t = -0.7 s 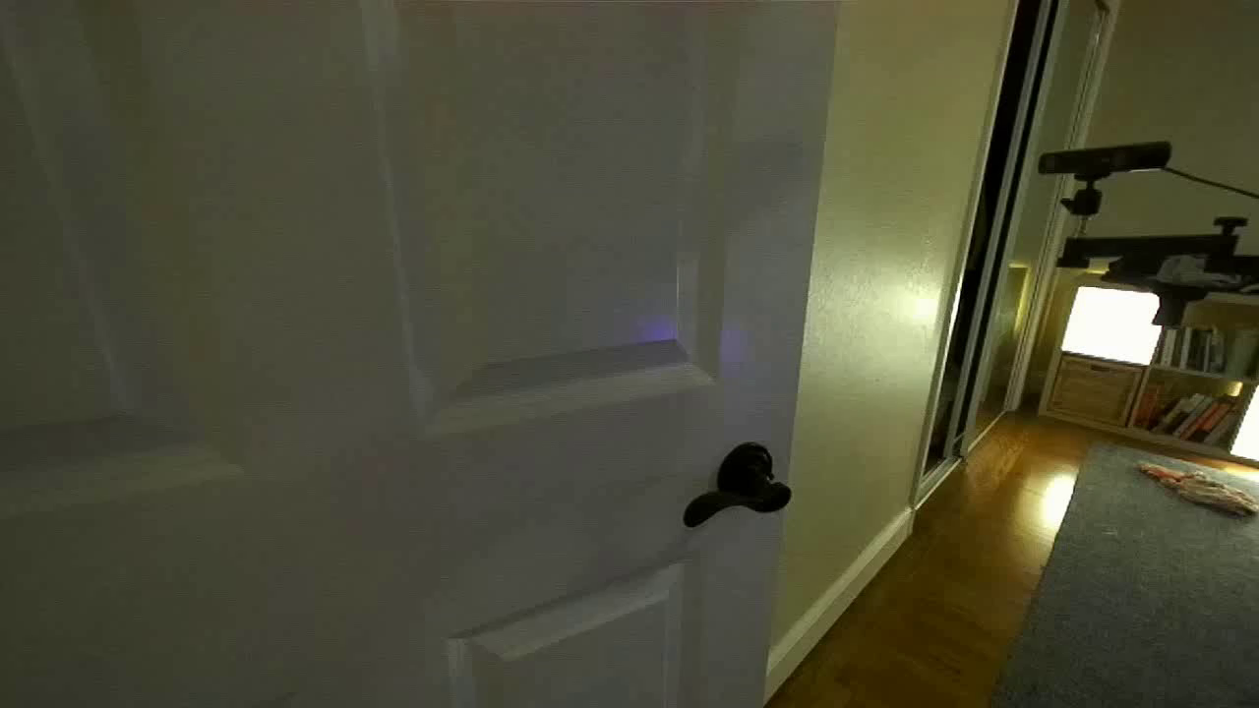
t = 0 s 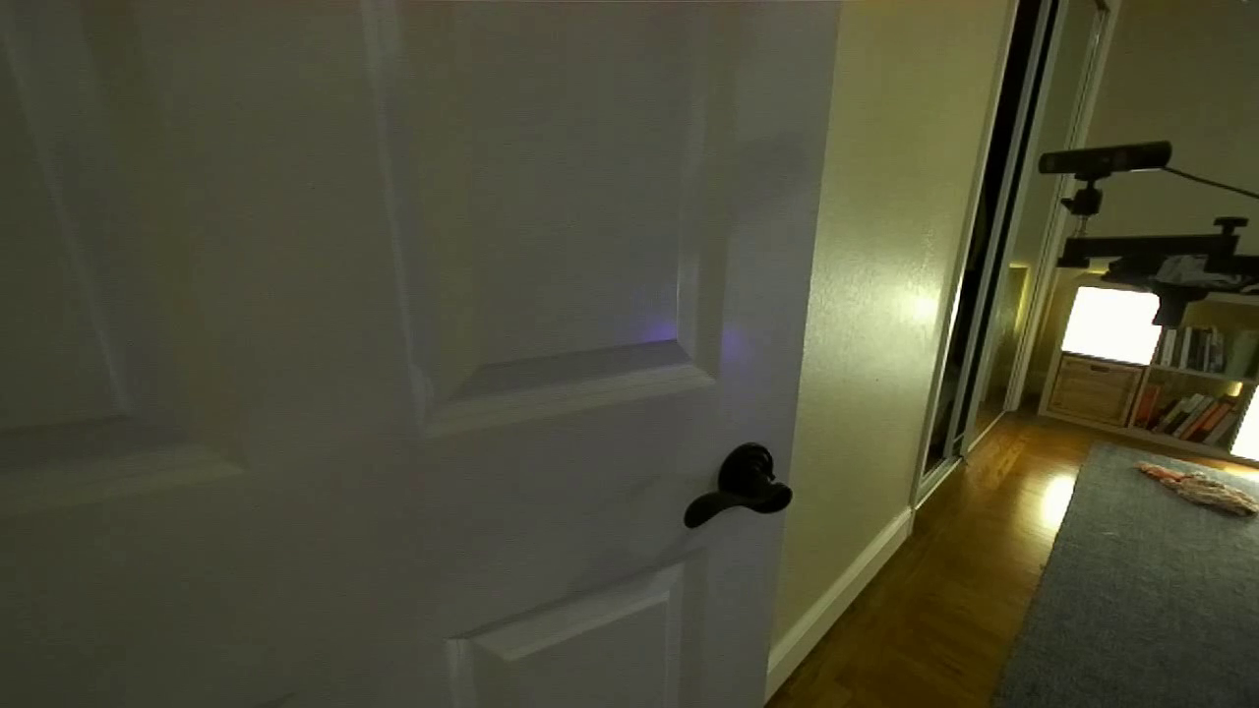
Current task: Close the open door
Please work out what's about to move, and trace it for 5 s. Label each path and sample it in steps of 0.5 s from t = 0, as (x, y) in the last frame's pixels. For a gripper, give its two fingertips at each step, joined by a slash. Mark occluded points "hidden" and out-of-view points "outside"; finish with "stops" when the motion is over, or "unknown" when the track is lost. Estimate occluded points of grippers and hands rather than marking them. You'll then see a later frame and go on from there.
white paneled door: (401, 348) (401, 348) (401, 348) (401, 348) (399, 348) (387, 349) (367, 351) (347, 352) (327, 354) stops
gripper: outside (1215, 244)/(1203, 261) (1034, 280)/(986, 298) (896, 228)/(841, 233) (797, 220)/(768, 221) (760, 209)/(756, 209) (716, 206)/(711, 206) (667, 203)/(662, 203) (625, 206)/(620, 206) (618, 208)/(614, 208) (673, 217)/(651, 219)

